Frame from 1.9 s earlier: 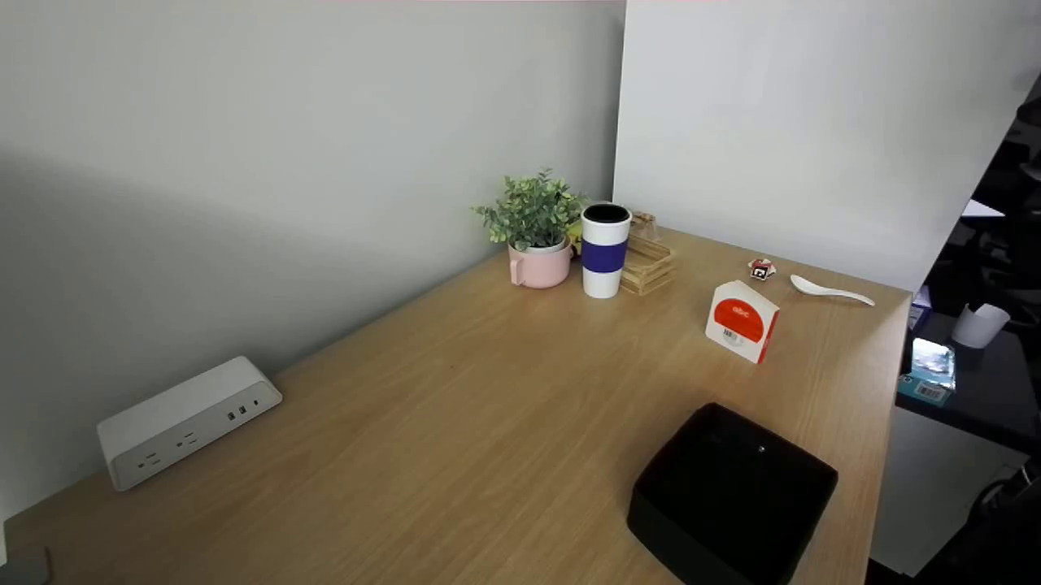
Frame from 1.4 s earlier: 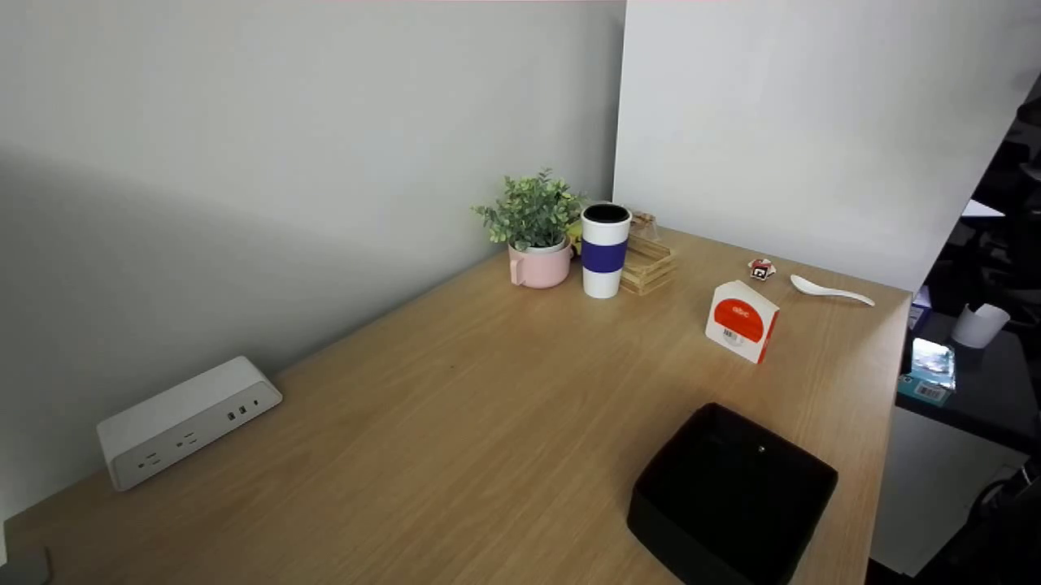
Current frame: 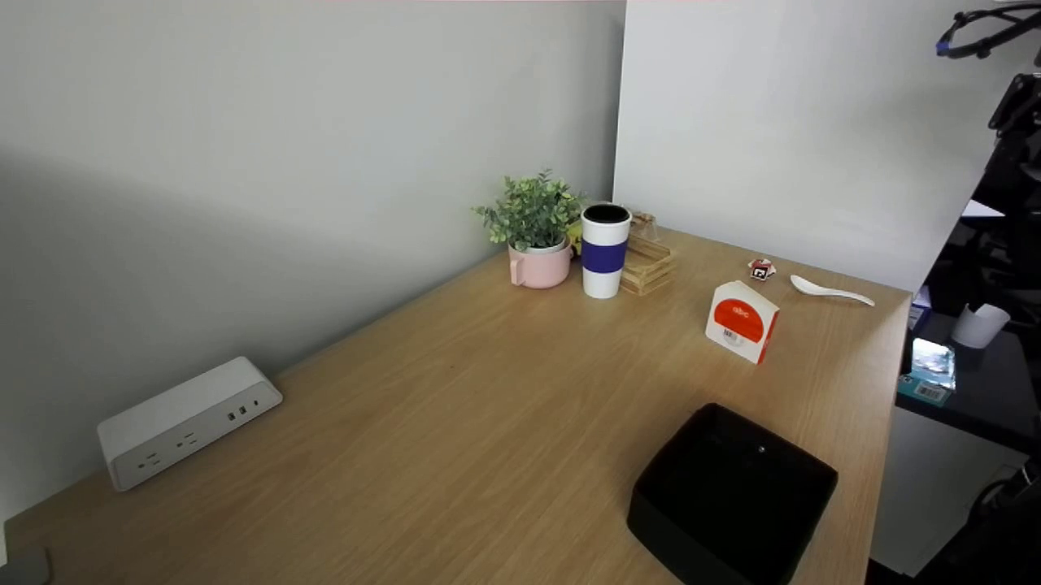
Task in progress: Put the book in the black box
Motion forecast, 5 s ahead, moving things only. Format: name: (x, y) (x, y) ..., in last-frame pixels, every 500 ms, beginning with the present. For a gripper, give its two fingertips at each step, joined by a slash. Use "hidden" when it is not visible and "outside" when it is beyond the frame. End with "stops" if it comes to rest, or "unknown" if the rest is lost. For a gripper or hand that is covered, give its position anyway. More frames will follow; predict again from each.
gripper: (999, 172)/outside (949, 165)/(986, 173) (923, 166)/(949, 170) (941, 167)/(958, 166) (917, 159)/(916, 144) (835, 168)/(790, 155) (831, 170)/(782, 158) (806, 187)/(756, 175) (751, 236)/(692, 230) (767, 240)/(703, 245) (772, 241)/(708, 249)

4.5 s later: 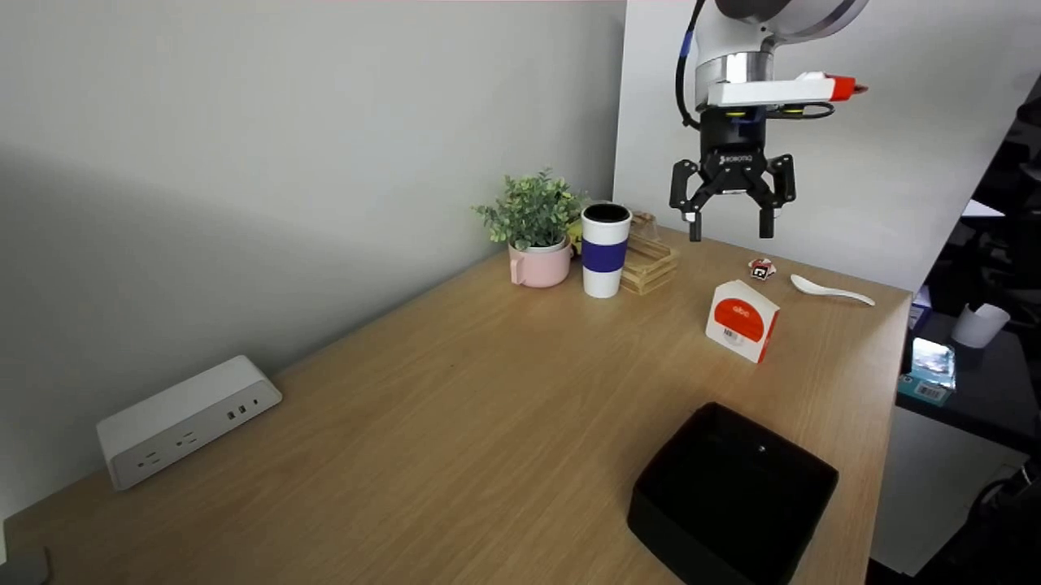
gripper: (764, 241)/(700, 244) (772, 241)/(708, 249) (784, 244)/(721, 256) (820, 245)/(768, 272) (816, 246)/(767, 275) (813, 252)/(763, 276) (802, 258)/(750, 279) (775, 278)/(723, 295) (768, 282)/(716, 298) (768, 281)/(716, 297) (768, 290)/(715, 306)

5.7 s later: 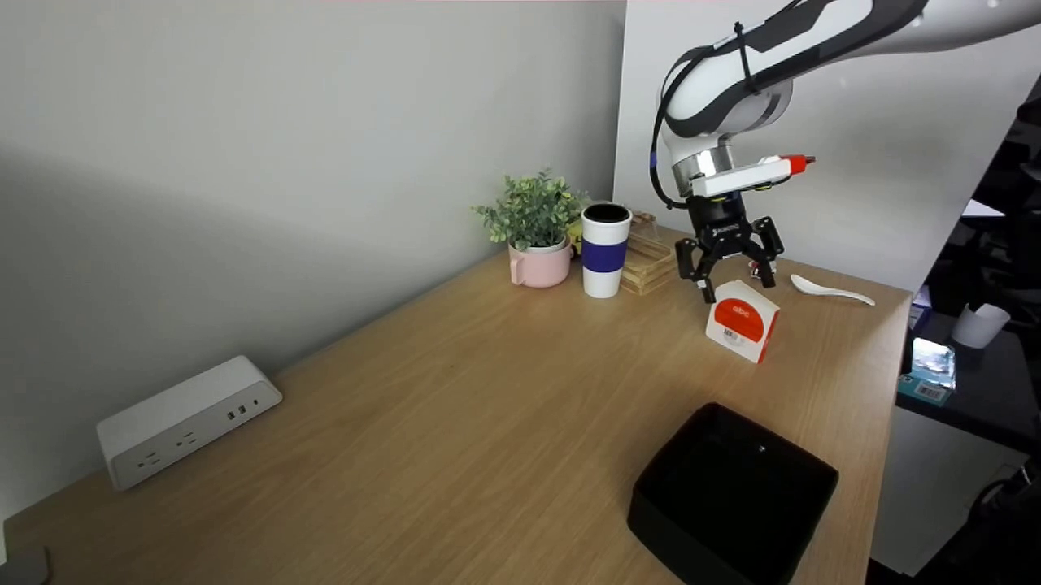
small white and red book: (742, 320) (743, 321) (745, 321) (750, 319) (771, 297) (801, 273) (812, 253) (806, 248) (800, 243) (792, 239) (777, 241)
gripper: (769, 291)/(716, 306) (764, 308)/(728, 318) (752, 319)/(744, 322) (756, 314)/(748, 316) (779, 292)/(770, 294) (811, 265)/(802, 268) (820, 244)/(813, 248) (818, 235)/(812, 240) (812, 238)/(807, 242) (801, 227)/(798, 232) (781, 225)/(781, 230)

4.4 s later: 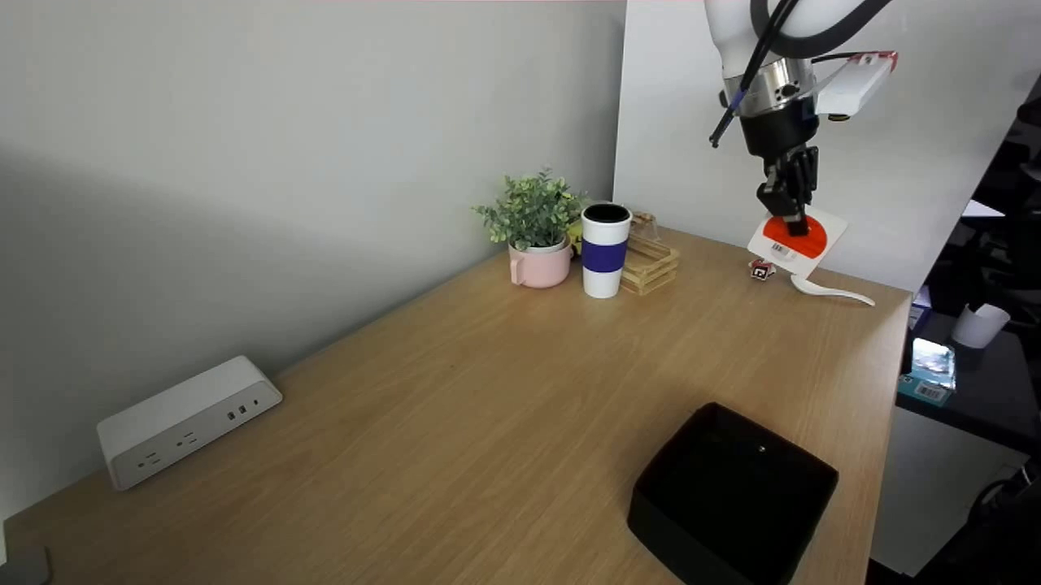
small white and red book: (795, 239) (780, 241) (765, 244) (756, 245) (747, 248) (740, 268) (733, 289) (731, 316) (738, 359) (746, 405) (749, 446)
gripper: (804, 230)/(801, 235) (785, 224)/(784, 228) (769, 233)/(770, 238) (761, 234)/(765, 239) (749, 236)/(756, 241) (741, 263)/(749, 267) (732, 287)/(740, 291) (731, 294)/(739, 298) (737, 333)/(743, 337) (748, 391)/(754, 397) (758, 435)/(763, 440)

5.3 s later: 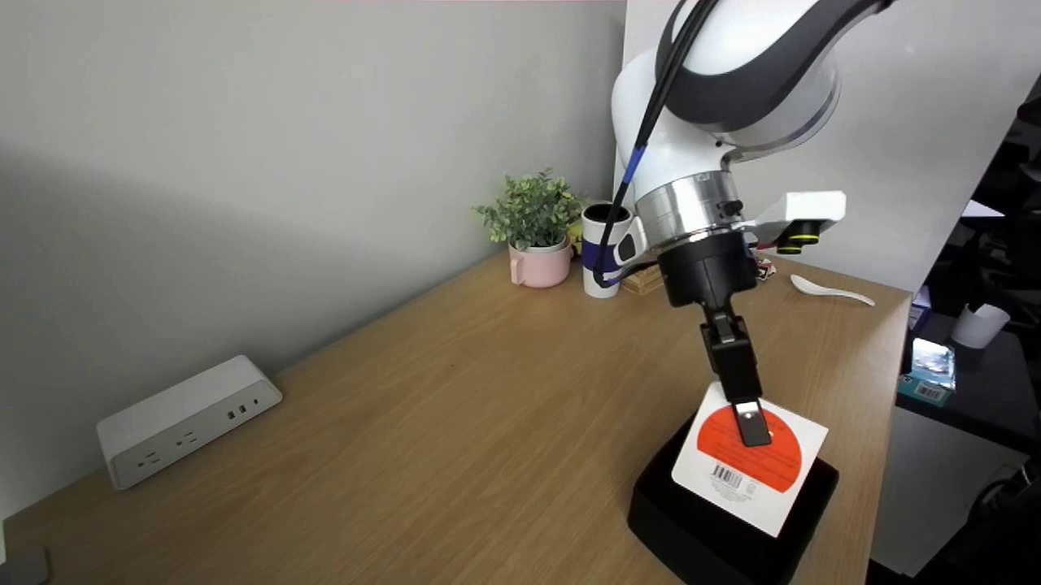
small white and red book: (748, 458) (735, 448) (722, 439) (716, 438) (709, 437) (702, 435) (735, 444) (806, 465) (834, 459) (822, 434) (819, 432)
black box: (732, 499) (732, 499) (732, 499) (736, 499) (740, 500) (743, 501) (743, 501) (751, 500) (756, 491) (755, 476) (752, 473)
gripper: (755, 440)/(757, 444) (745, 433)/(746, 437) (731, 426)/(729, 428) (720, 419)/(713, 421) (726, 427)/(715, 429) (710, 423)/(698, 423) (741, 430)/(727, 430) (815, 466)/(798, 466) (855, 446)/(842, 451) (827, 422)/(817, 429) (824, 421)/(814, 427)

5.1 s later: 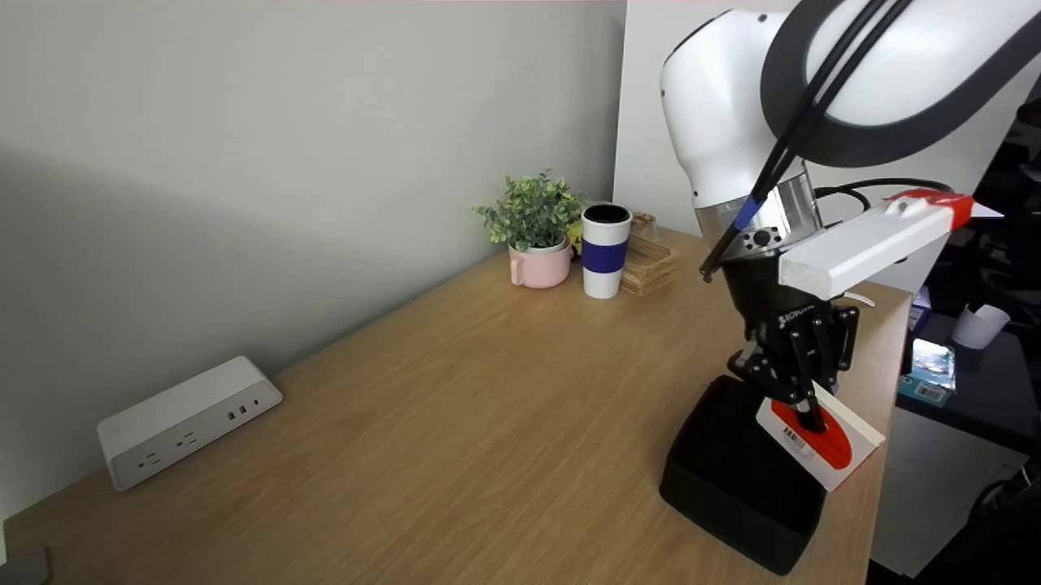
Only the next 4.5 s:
small white and red book: (818, 432) (816, 415) (813, 398) (793, 393) (772, 405) (767, 410) (763, 412) stops
gripper: (824, 421)/(814, 427) (822, 411)/(812, 418) (819, 385)/(810, 391) (798, 381)/(792, 388) (776, 392)/(772, 399) (773, 399)/(768, 407) (779, 389)/(752, 419) (796, 375)/(742, 411) (854, 376)/(776, 404) (910, 399)/(795, 394)

